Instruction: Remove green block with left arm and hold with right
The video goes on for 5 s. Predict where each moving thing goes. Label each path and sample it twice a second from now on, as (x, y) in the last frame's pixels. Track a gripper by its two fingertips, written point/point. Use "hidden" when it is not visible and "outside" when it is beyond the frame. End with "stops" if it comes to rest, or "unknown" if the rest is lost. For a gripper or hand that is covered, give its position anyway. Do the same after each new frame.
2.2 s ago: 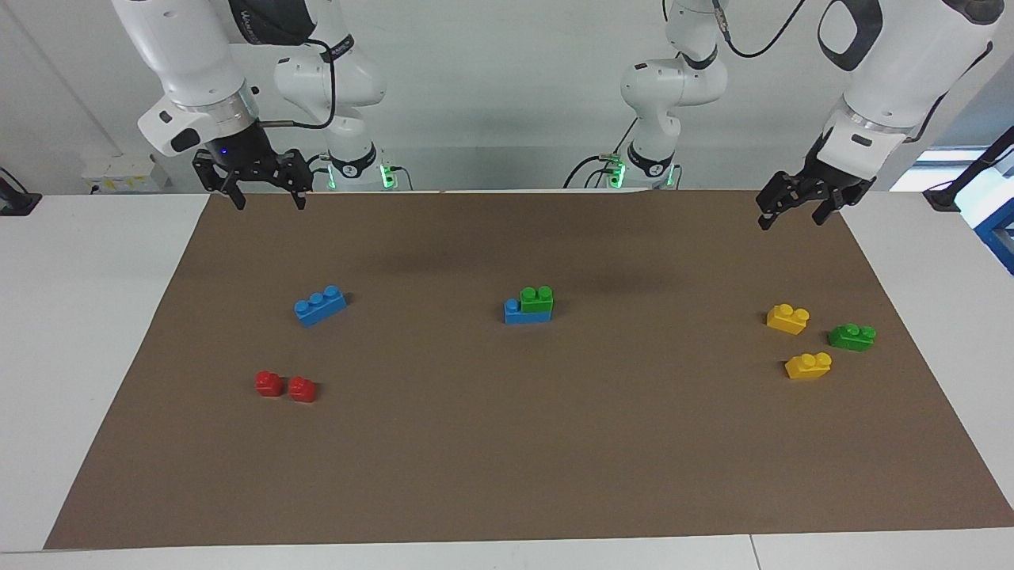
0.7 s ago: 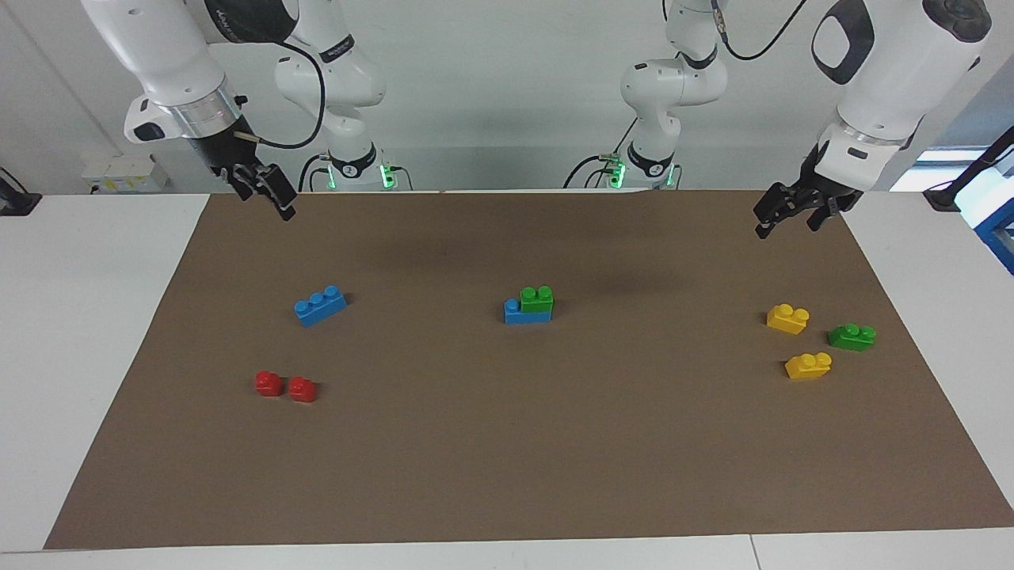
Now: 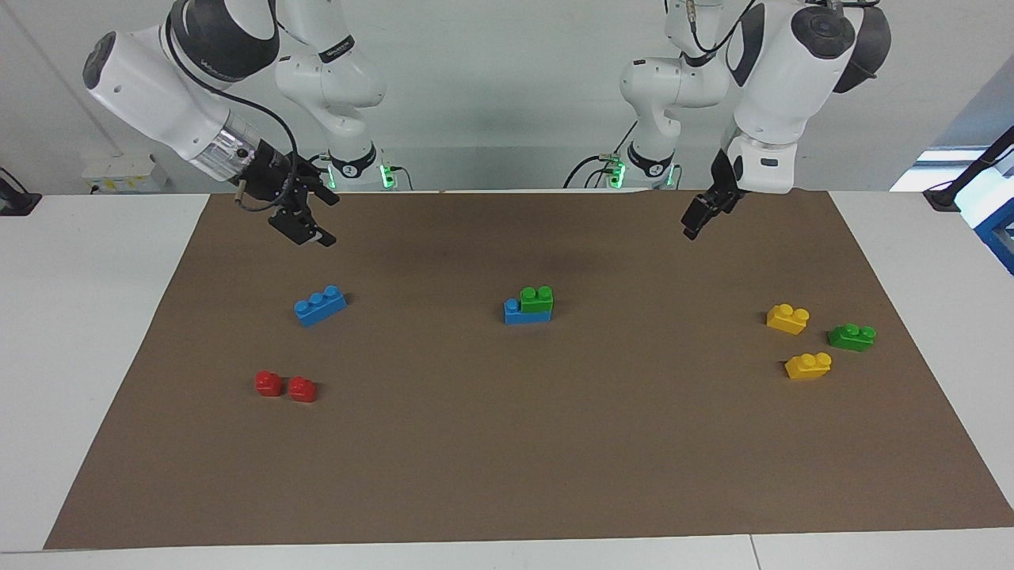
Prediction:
robot's left gripper: (694, 236)/(726, 211) (646, 242)/(646, 206) (605, 242)/(598, 208) (575, 271)/(563, 237) (567, 279)/(553, 246) (559, 294)/(543, 261) (559, 301)/(544, 269) (556, 309)/(541, 276) (554, 320)/(539, 288) stops
robot's right gripper: (336, 204)/(333, 241) (387, 218)/(388, 256) (405, 232)/(407, 266) (428, 245)/(431, 279) (451, 265)/(453, 299) (469, 281)/(471, 315) (488, 290)/(490, 323) (500, 294)/(503, 326) (509, 297)/(511, 329) (516, 299)/(519, 330) (521, 305)/(524, 327)

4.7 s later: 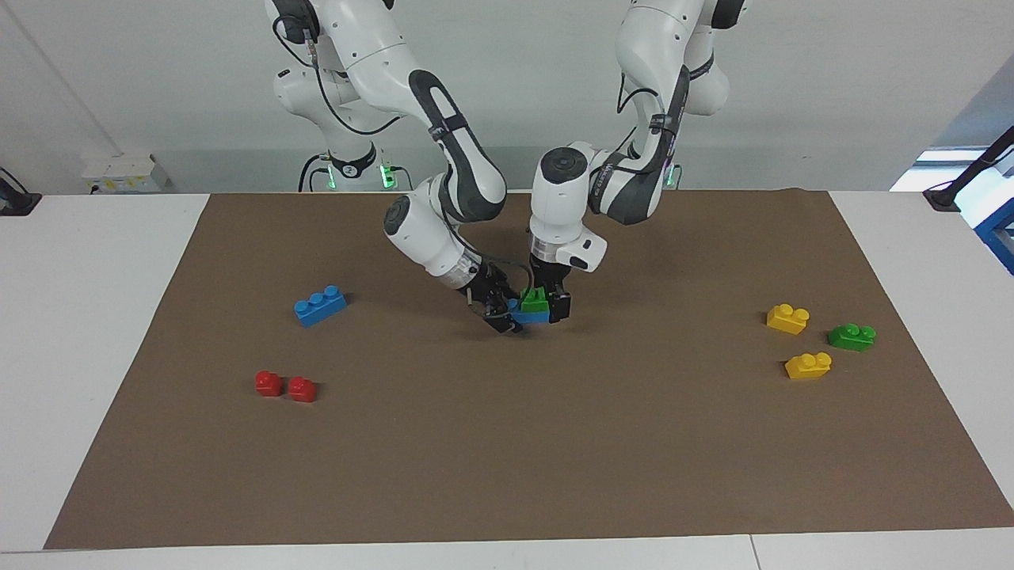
green block: (535, 299) (535, 299) (534, 299) (532, 302) (527, 302) (551, 287) (602, 286) (679, 296) (750, 295) (754, 316) (750, 338)
long blue block: (528, 312) (527, 312) (526, 313) (526, 317) (522, 321) (521, 321) (521, 321) (515, 324) (456, 334) (376, 336) (355, 340)
robot's left gripper: (554, 322)/(539, 290) (554, 322)/(539, 290) (554, 322)/(539, 291) (546, 315)/(541, 302) (543, 315)/(538, 302) (562, 291)/(555, 279) (616, 297)/(612, 283) (696, 311)/(695, 297) (766, 311)/(767, 297) (768, 332)/(769, 319) (766, 356)/(768, 343)
robot's right gripper: (517, 301)/(520, 330) (524, 311)/(526, 323) (524, 312)/(525, 323) (520, 317)/(522, 328) (517, 321)/(518, 332) (516, 321)/(517, 333) (516, 321)/(517, 333) (513, 322)/(514, 334) (448, 334)/(450, 347) (369, 337)/(371, 349) (343, 340)/(345, 352)

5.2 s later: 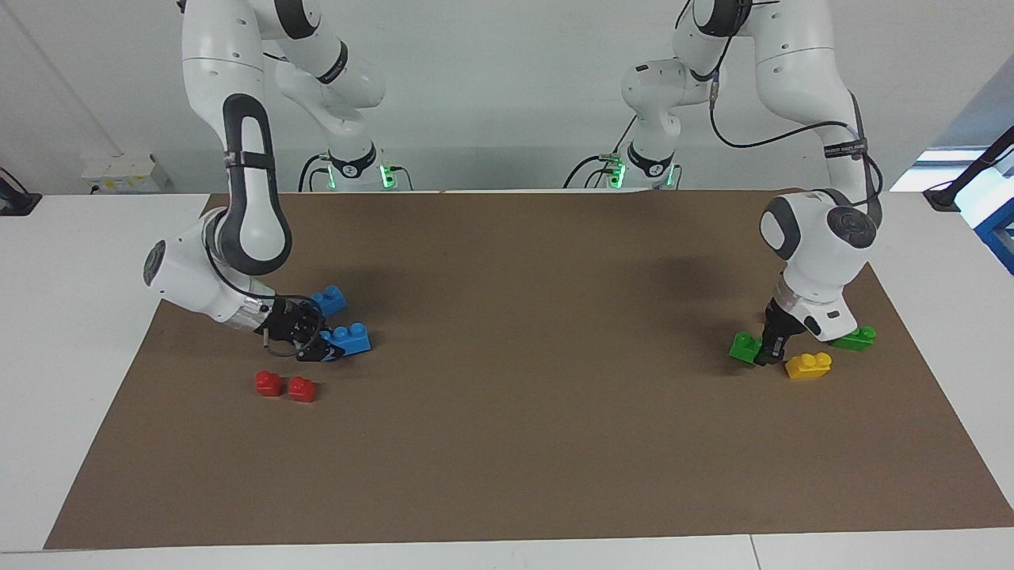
robot's left gripper: (762, 364)/(764, 351) (764, 366)/(767, 354) (760, 372)/(767, 347) (766, 369)/(775, 337) (788, 344)/(802, 312) (794, 283)/(830, 264) (777, 221)/(823, 208) (762, 203)/(810, 192) (768, 205)/(813, 195) (767, 205)/(815, 199) (771, 206)/(822, 203)
robot's right gripper: (341, 342)/(343, 354) (340, 344)/(342, 356) (332, 336)/(337, 367) (315, 332)/(324, 363) (274, 323)/(293, 352) (242, 323)/(276, 344) (230, 314)/(270, 329) (225, 298)/(270, 307) (226, 269)/(274, 277) (213, 231)/(266, 238) (207, 212)/(260, 220)

